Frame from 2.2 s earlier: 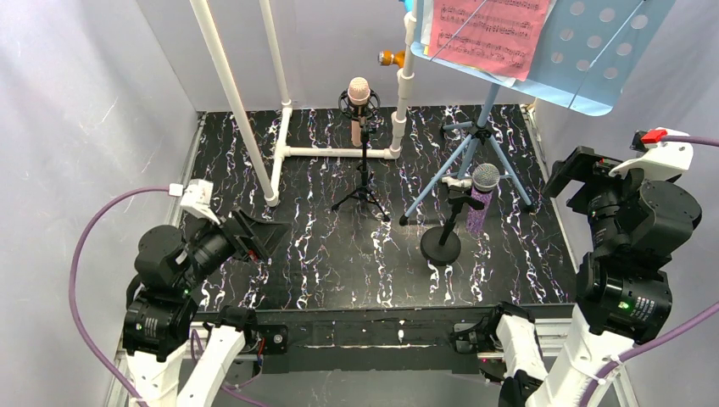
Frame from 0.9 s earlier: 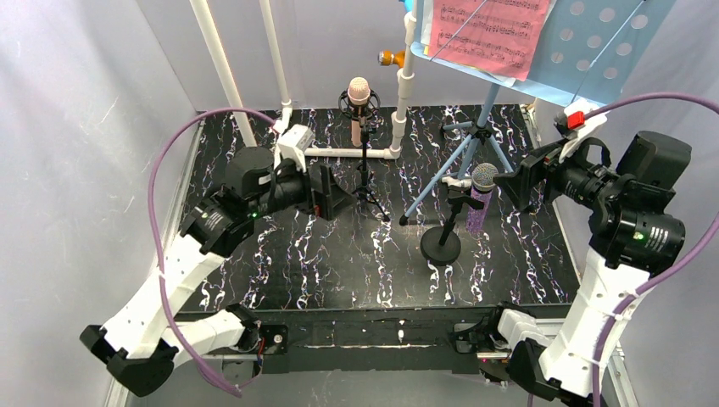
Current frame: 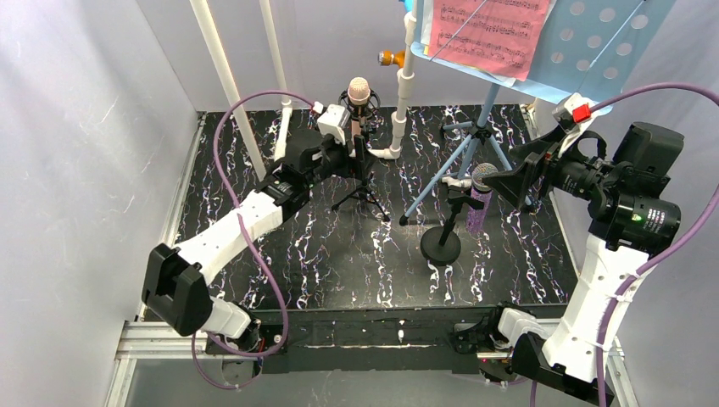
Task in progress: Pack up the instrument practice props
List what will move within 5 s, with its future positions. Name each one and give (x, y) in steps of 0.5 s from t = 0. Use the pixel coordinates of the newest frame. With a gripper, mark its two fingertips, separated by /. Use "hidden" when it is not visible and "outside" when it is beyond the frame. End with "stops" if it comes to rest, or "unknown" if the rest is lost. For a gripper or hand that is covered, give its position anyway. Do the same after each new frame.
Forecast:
pink microphone: (357, 111) (357, 111) (357, 111) (359, 117) (364, 133) (370, 155) (365, 162) (351, 158) (340, 156) (340, 156) (348, 154)
black tripod microphone stand with shock mount: (362, 157) (362, 157) (362, 157) (361, 163) (361, 180) (364, 202) (360, 209) (352, 204) (347, 202) (348, 202) (354, 199)
robot's left gripper: (354, 148)/(376, 157) (359, 147)/(374, 152) (367, 151)/(374, 154) (371, 153)/(373, 154) (364, 178)/(365, 179) (368, 210)/(369, 211) (359, 199)/(360, 200) (356, 200)/(357, 201) (351, 197)/(352, 198) (357, 199)/(358, 200) (361, 194)/(362, 195)
robot's right gripper: (482, 176)/(508, 151) (481, 177)/(506, 153) (481, 177)/(506, 154) (481, 177)/(506, 155) (480, 179)/(504, 158) (479, 182)/(502, 160) (478, 184)/(500, 162) (478, 183)/(500, 160) (476, 181)/(495, 156) stops

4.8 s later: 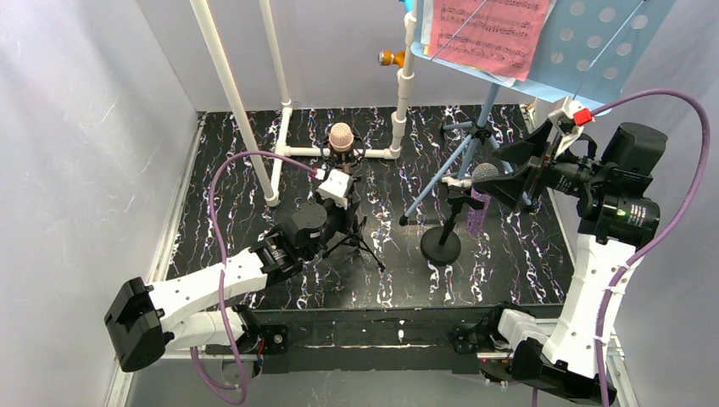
pink microphone: (343, 156) (356, 150) stops
black tripod microphone stand with shock mount: (349, 202) (361, 193) stops
robot's left gripper: (357, 199)/(359, 200) (365, 190)/(367, 191) (375, 187)/(377, 188) (352, 192)/(382, 205) (319, 167)/(353, 190) (338, 125)/(373, 140) (336, 121)/(372, 135) (348, 125)/(380, 139) (348, 124)/(375, 136) stops

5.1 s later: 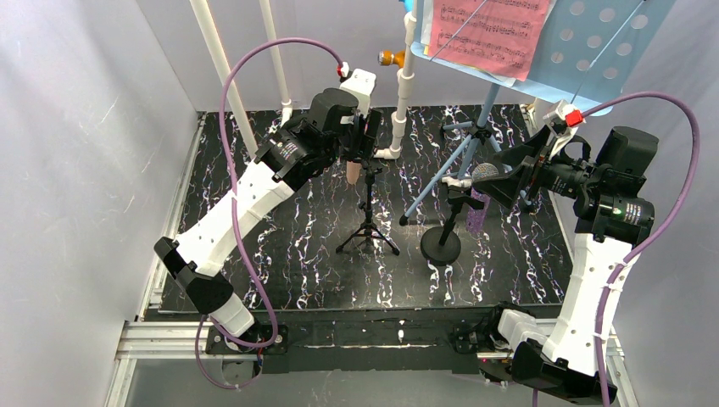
pink microphone: (355, 150) (355, 149) (353, 134) (342, 112) (321, 114) (274, 152) (257, 209) hidden (233, 232) (236, 218) (244, 207)
robot's left gripper: (347, 126)/(370, 136) (350, 128)/(367, 135) (347, 116)/(364, 123) (328, 94)/(347, 102) (306, 85)/(327, 93) (248, 133)/(269, 141) (252, 193)/(271, 199) (229, 212)/(247, 215) (224, 208)/(240, 205) (219, 192)/(232, 186) (232, 184)/(244, 177)

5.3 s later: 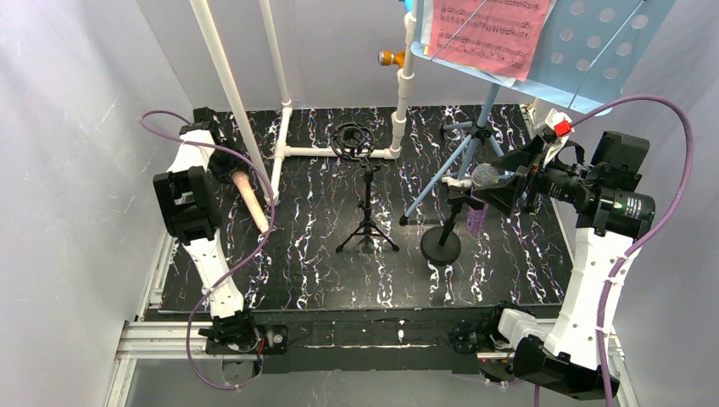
robot's left gripper: (235, 182)/(247, 175) (237, 183)/(255, 171) (226, 190)/(248, 172) (238, 212)/(253, 190) (277, 215)/(298, 214) (307, 224)/(326, 237) (347, 215)/(369, 240) (352, 193)/(376, 217) (359, 183)/(381, 203) (371, 187)/(376, 192) (366, 186)/(367, 186)
robot's right gripper: (472, 189)/(490, 163) (472, 190)/(490, 163) (471, 194)/(491, 166) (471, 195)/(491, 167) (475, 183)/(494, 159) (466, 178)/(482, 150) (439, 186)/(446, 157) (423, 193)/(432, 164) (423, 187)/(433, 155) (419, 189)/(429, 156) (412, 194)/(420, 161)

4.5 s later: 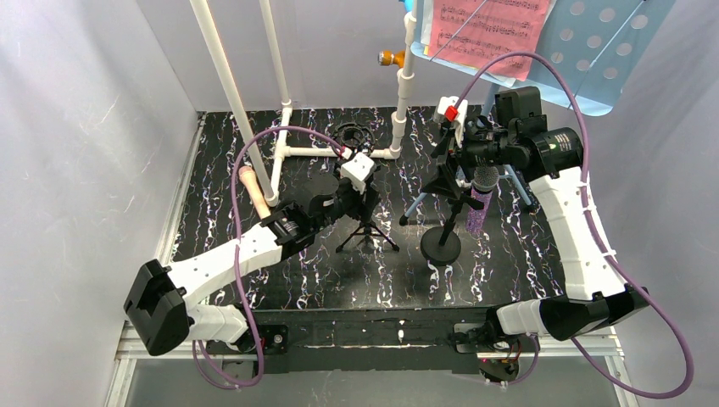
black tripod microphone stand with shock mount: (364, 189) (362, 188) (350, 185) (344, 183) (340, 181) (339, 180) (339, 180) (339, 180) (338, 180) (336, 184) (335, 191)
robot's left gripper: (364, 181)/(380, 196) (373, 189)/(374, 190) (358, 180)/(360, 180) (355, 179)/(357, 179) (335, 186)/(367, 187) (317, 227)/(349, 240) (298, 239)/(329, 253) (303, 244)/(334, 256) (301, 245)/(331, 257) (304, 245)/(333, 260) (309, 237)/(335, 262)
robot's right gripper: (420, 189)/(430, 157) (418, 190)/(427, 158) (402, 199)/(407, 166) (395, 199)/(401, 167) (396, 202)/(401, 171) (381, 209)/(383, 176) (350, 191)/(359, 161) (338, 193)/(348, 168) (339, 183)/(344, 171) (336, 179)/(337, 178) (331, 181)/(331, 178)

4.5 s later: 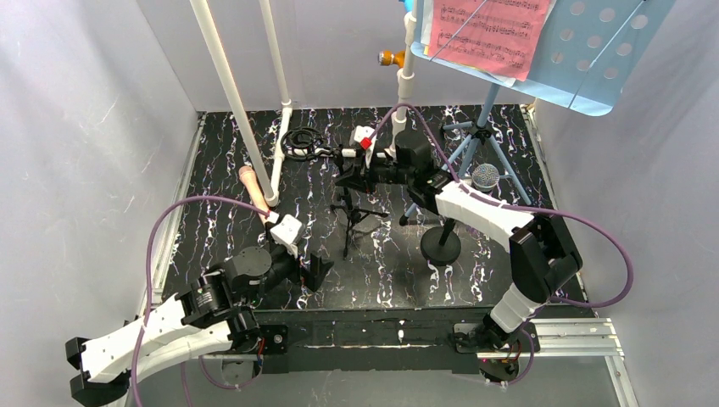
black tripod microphone stand with shock mount: (336, 183) (335, 190) (334, 197) (334, 203) stops
robot's left gripper: (307, 239)/(334, 260) (315, 229)/(340, 257) (318, 220)/(346, 244) (320, 208)/(344, 223) (328, 213)/(344, 222) (330, 216)/(344, 221) (334, 218)/(342, 221) stops
robot's right gripper: (335, 181)/(336, 179) (331, 189)/(331, 186) (331, 196)/(331, 194) stops

